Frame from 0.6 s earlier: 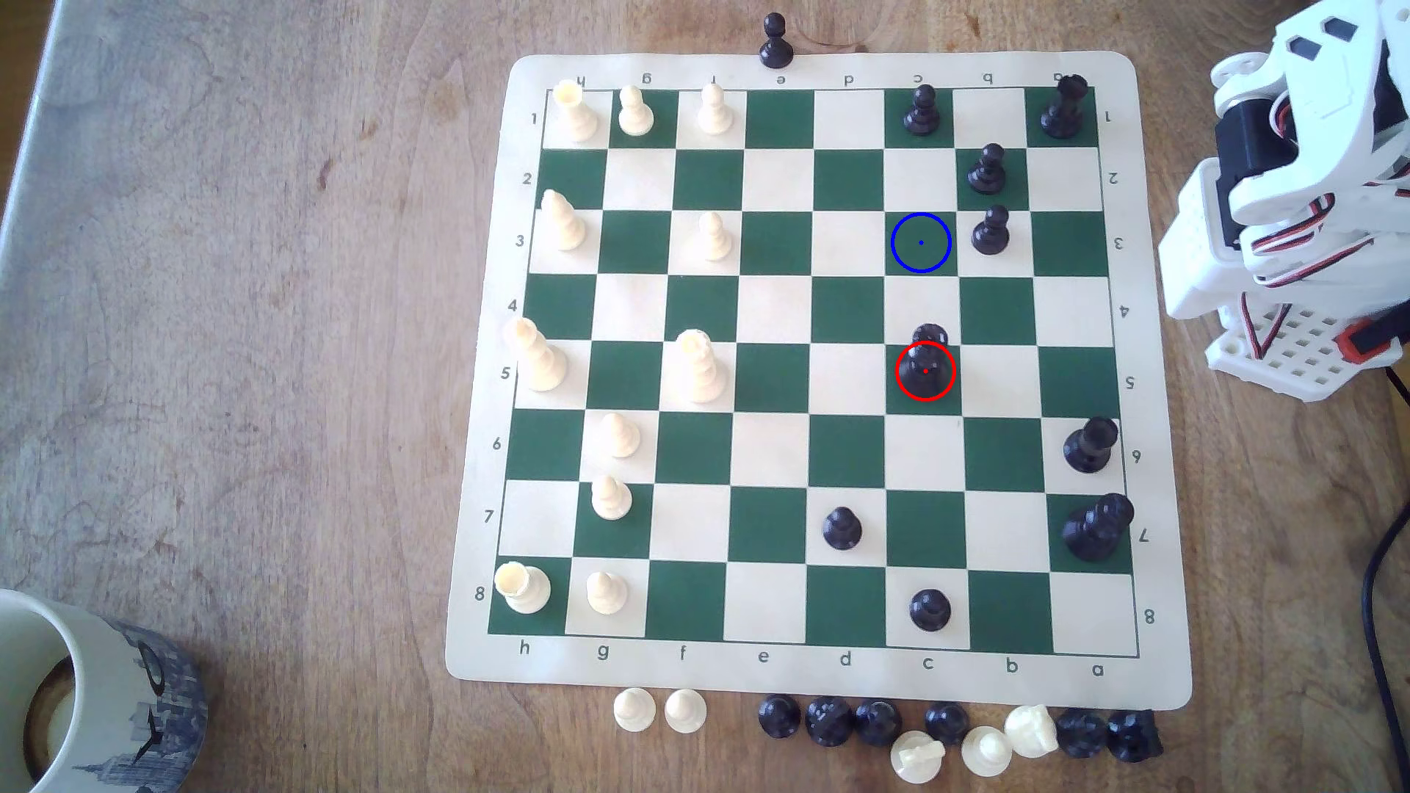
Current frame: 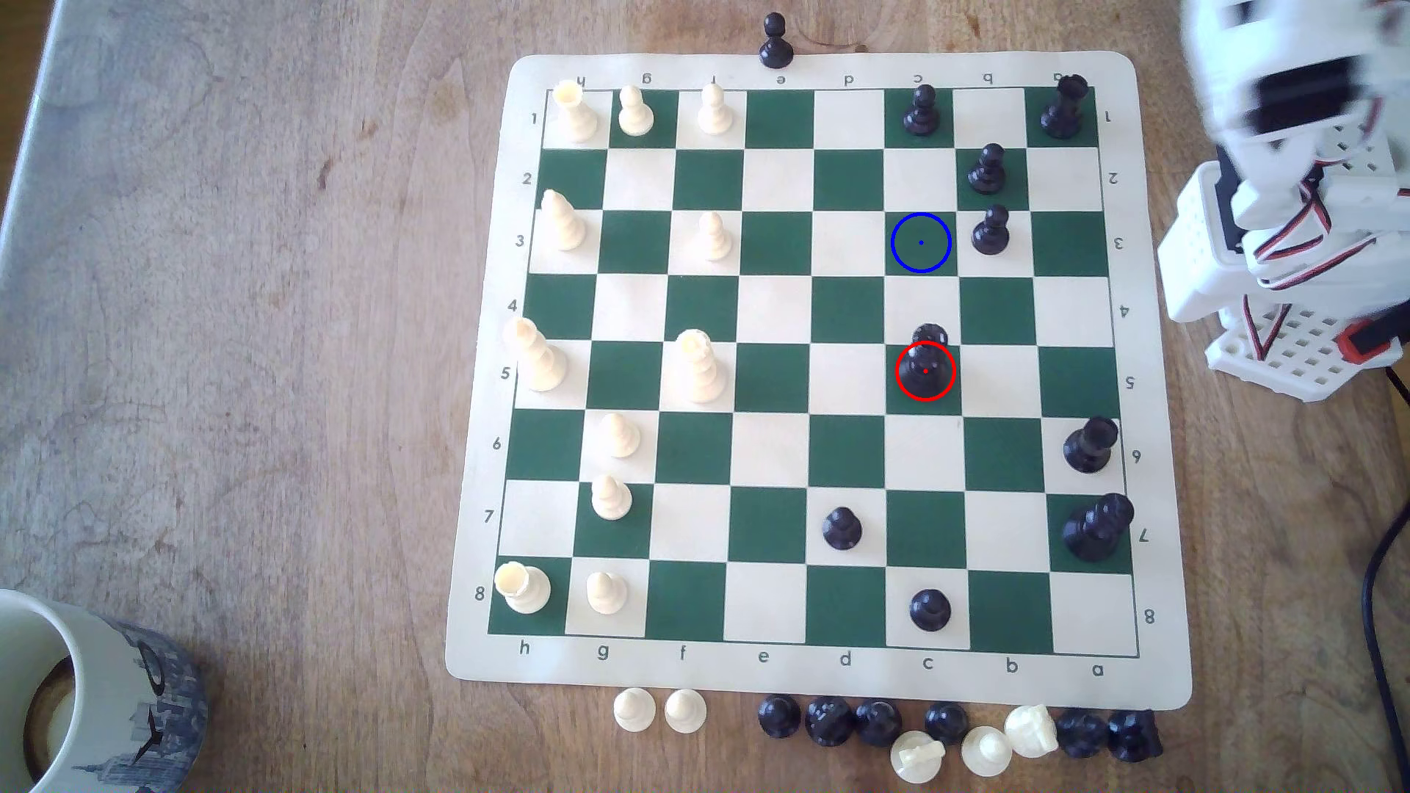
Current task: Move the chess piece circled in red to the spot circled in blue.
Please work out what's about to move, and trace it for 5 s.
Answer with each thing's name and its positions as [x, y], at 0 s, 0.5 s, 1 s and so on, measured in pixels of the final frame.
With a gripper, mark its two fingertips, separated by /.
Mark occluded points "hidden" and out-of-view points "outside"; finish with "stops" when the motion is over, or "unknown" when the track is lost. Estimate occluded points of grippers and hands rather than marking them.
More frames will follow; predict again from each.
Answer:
black chess queen: [927, 361] [927, 361] [927, 361] [927, 361] [927, 361] [927, 361] [927, 361] [927, 361] [927, 337] [923, 233] [921, 231]
gripper: outside [870, 81]/[870, 81] [916, 246]/[916, 246] [933, 314]/[930, 288] [926, 338]/[921, 296] [916, 349]/[910, 307] [912, 362]/[907, 328] [915, 370]/[912, 353] [925, 342]/[923, 327] [909, 240]/[910, 227] [905, 223]/[906, 210]

